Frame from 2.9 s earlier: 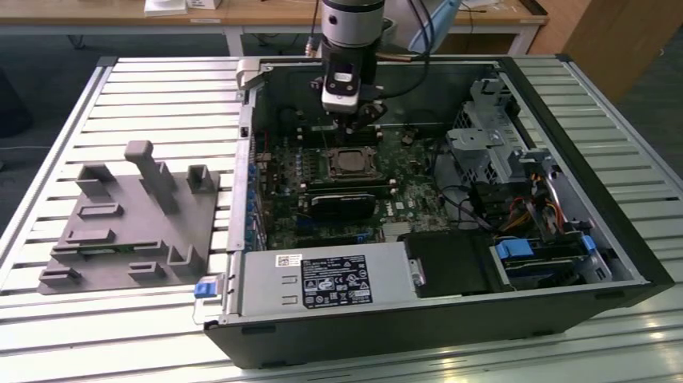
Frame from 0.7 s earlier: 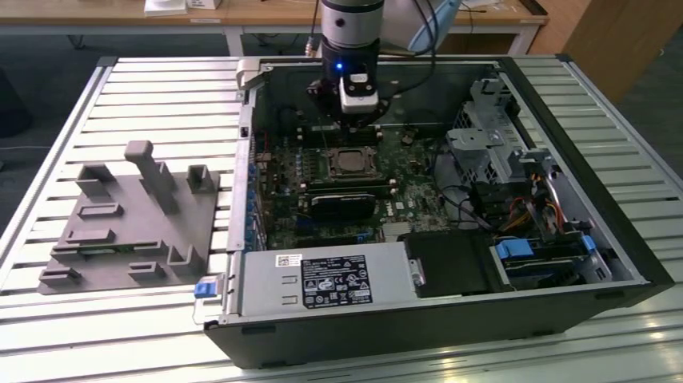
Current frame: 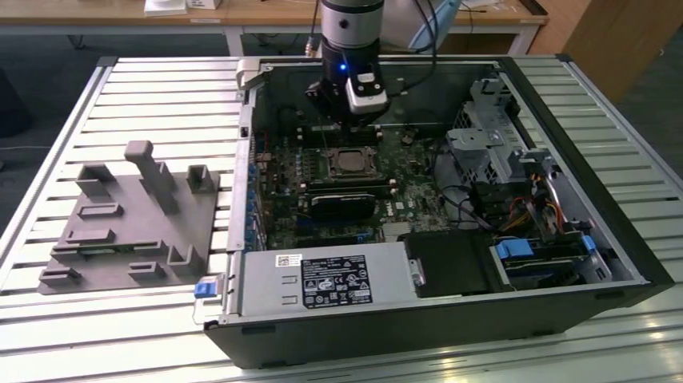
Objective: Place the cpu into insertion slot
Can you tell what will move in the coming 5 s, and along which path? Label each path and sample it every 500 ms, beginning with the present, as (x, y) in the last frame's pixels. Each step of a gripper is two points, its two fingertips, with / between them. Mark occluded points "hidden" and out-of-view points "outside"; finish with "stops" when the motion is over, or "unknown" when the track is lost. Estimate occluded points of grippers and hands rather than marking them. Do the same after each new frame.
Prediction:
gripper: (347, 147)/(346, 147) (347, 147)/(346, 147) (346, 145)/(346, 145) (346, 145)/(346, 145) (346, 145)/(345, 145) (341, 145)/(340, 145) (337, 142)/(336, 142) (335, 142)/(334, 142) (334, 144)/(333, 144) (330, 144)/(330, 144) (327, 145)/(327, 145)

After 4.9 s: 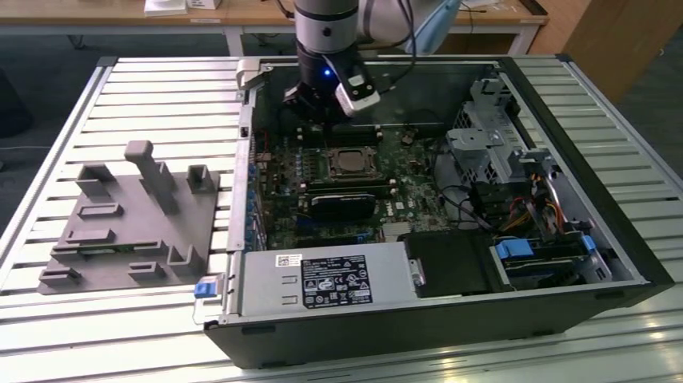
gripper: (328, 145)/(327, 145) (324, 144)/(324, 144) (320, 145)/(319, 145) (318, 144)/(318, 144) (317, 143)/(317, 143) (316, 141)/(316, 141) stops

